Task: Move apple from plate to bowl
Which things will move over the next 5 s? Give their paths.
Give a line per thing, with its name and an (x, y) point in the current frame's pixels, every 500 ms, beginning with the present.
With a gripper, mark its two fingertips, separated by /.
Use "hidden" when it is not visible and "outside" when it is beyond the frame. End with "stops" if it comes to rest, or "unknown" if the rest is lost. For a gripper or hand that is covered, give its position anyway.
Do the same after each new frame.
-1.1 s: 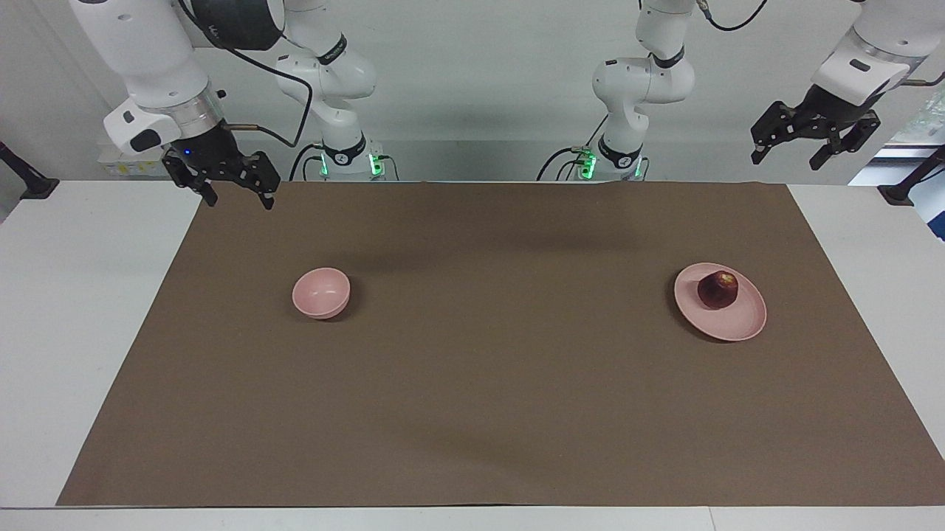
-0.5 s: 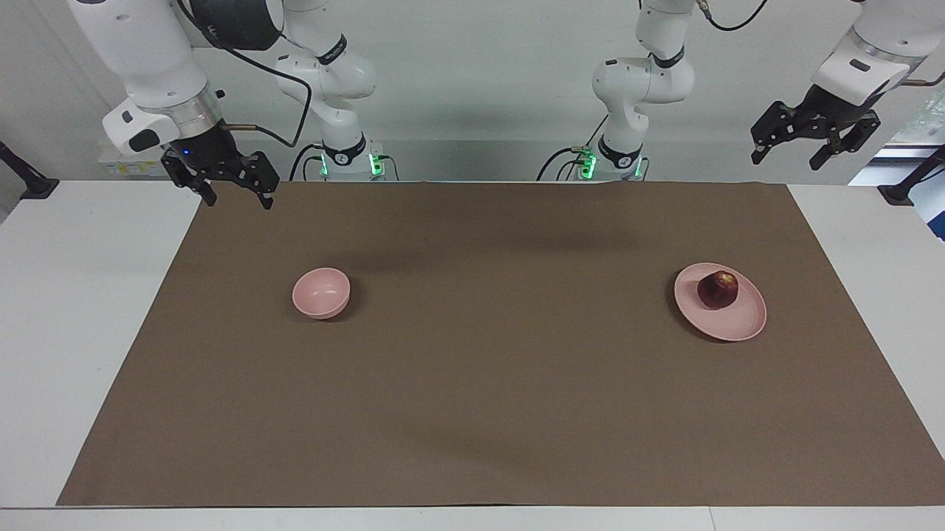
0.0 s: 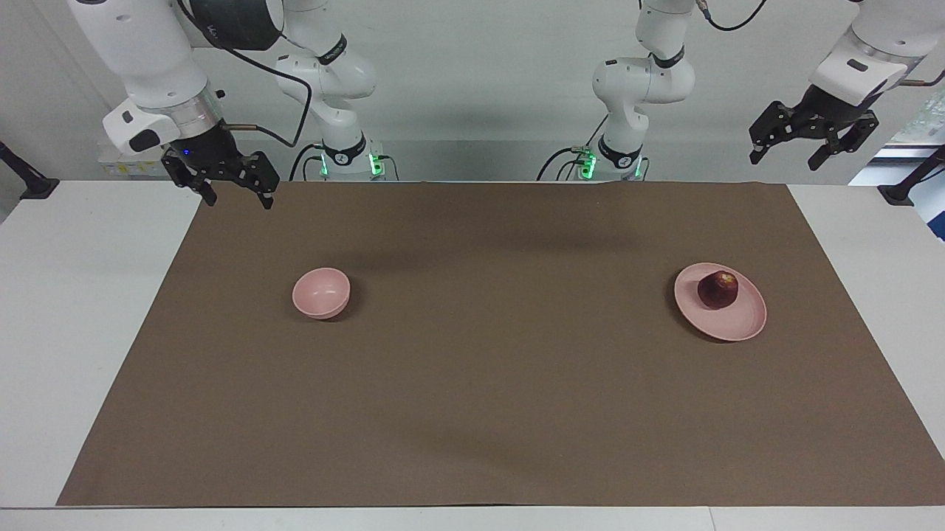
dark red apple: (718, 289) (718, 289) (718, 289) (718, 289) (718, 289) (718, 289) (718, 290) (719, 292) (720, 291) (655, 280) (555, 264)
robot's left gripper: (759, 160)/(813, 165) (754, 161)/(809, 166) (744, 184)/(796, 189) (722, 225)/(769, 232) (720, 253)/(764, 258) (707, 279)/(749, 284) (711, 285)/(741, 288) (712, 287)/(739, 290) (683, 268)/(709, 273) (593, 262)/(615, 265) (537, 253)/(558, 256)
robot's right gripper: (217, 202)/(269, 205) (218, 202)/(270, 205) (231, 197)/(281, 199) (257, 200)/(304, 199) (311, 208)/(353, 210) (374, 217)/(409, 228) (420, 222)/(451, 237) (440, 217)/(471, 233) (457, 220)/(485, 238) (487, 229)/(510, 252) (501, 249)/(520, 277)

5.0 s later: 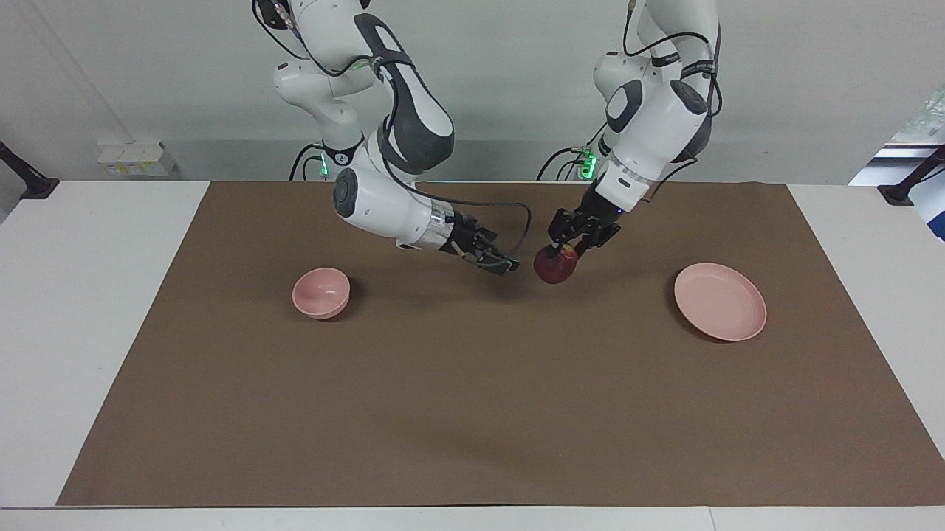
dark red apple: (555, 264) (523, 257) (523, 257) (522, 256) (505, 255) (457, 261) (417, 269) (362, 279) (310, 285) (315, 291) (323, 295)
robot's left gripper: (538, 253)/(559, 256) (518, 247)/(539, 250) (518, 248)/(538, 251) (508, 241)/(541, 247) (512, 236)/(546, 244) (531, 240)/(568, 247) (614, 257)/(657, 262) (710, 244)/(761, 249) (765, 206)/(820, 210) (752, 194)/(804, 199) (749, 191)/(801, 195)
robot's right gripper: (500, 249)/(519, 277) (509, 252)/(526, 277) (511, 256)/(525, 276) (512, 255)/(526, 275) (491, 253)/(507, 270) (433, 259)/(452, 272) (382, 273)/(406, 280) (332, 291)/(360, 293) (295, 286)/(322, 287) (294, 292)/(333, 293) (264, 265)/(310, 266)

